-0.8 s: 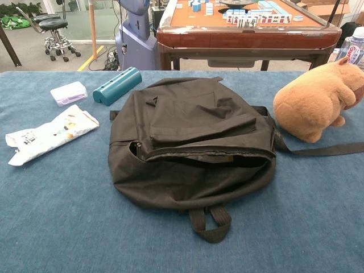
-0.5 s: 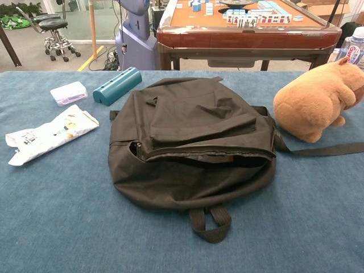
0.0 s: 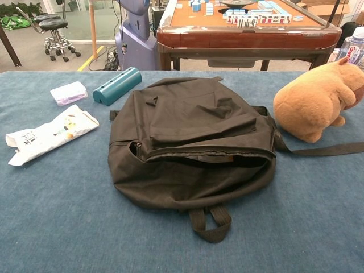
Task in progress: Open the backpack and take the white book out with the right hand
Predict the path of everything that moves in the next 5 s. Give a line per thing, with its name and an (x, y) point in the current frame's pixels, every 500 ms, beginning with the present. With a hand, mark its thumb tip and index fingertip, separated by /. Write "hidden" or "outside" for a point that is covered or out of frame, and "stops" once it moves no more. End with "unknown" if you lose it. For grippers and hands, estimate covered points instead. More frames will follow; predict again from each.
black backpack: (192, 144) (192, 144) (192, 144) (192, 144) (193, 141) (192, 128) (190, 121) (188, 123) (186, 122) (183, 120) (177, 118)
white book with yellow spine: (198, 129) (198, 129) (198, 129) (198, 129) (198, 129) (198, 129) (198, 129) (198, 130) (197, 129) (195, 128) (190, 126)
left robot hand: outside (2, 119)/(37, 65) (107, 154)/(140, 102) (160, 164)/(185, 127) (166, 110)/(173, 86) (153, 61)/(151, 43) (142, 50)/(139, 34) (138, 56)/(135, 40) (134, 56)/(131, 39) (127, 49)/(122, 33) (122, 44)/(117, 29)
right robot hand: outside outside outside outside outside (300, 162)/(258, 106) (263, 160)/(231, 117) (244, 171)/(219, 137) (230, 170)/(206, 128) (214, 166)/(187, 121) (199, 161)/(177, 120)

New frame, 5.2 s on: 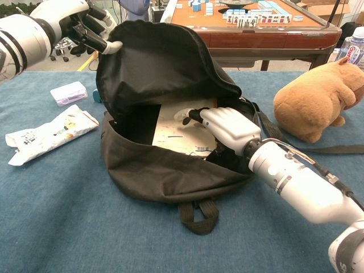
black backpack: (175, 117) (173, 118) (171, 117) (169, 116) (169, 113) (169, 113) (170, 119) (175, 128) (176, 138) stops
white book with yellow spine: (187, 125) (186, 124) (183, 121) (181, 112) (182, 106) (178, 98) (172, 66) (203, 25) (235, 4) (225, 42) (193, 96)
left robot hand: (122, 44)/(116, 28) (120, 47)/(115, 30) (119, 47)/(112, 30) (115, 46)/(108, 29) (113, 42)/(107, 26) (110, 42)/(104, 25) (106, 53)/(105, 36) (87, 79)/(100, 46) (68, 94)/(89, 45) (58, 91)/(78, 41) (48, 92)/(68, 43)
right robot hand: (192, 158)/(175, 119) (187, 155)/(176, 114) (185, 150)/(172, 118) (183, 130)/(173, 119) (187, 107)/(181, 105) (183, 88)/(176, 87) (196, 38)/(192, 28) outside outside outside (215, 69)/(196, 57)

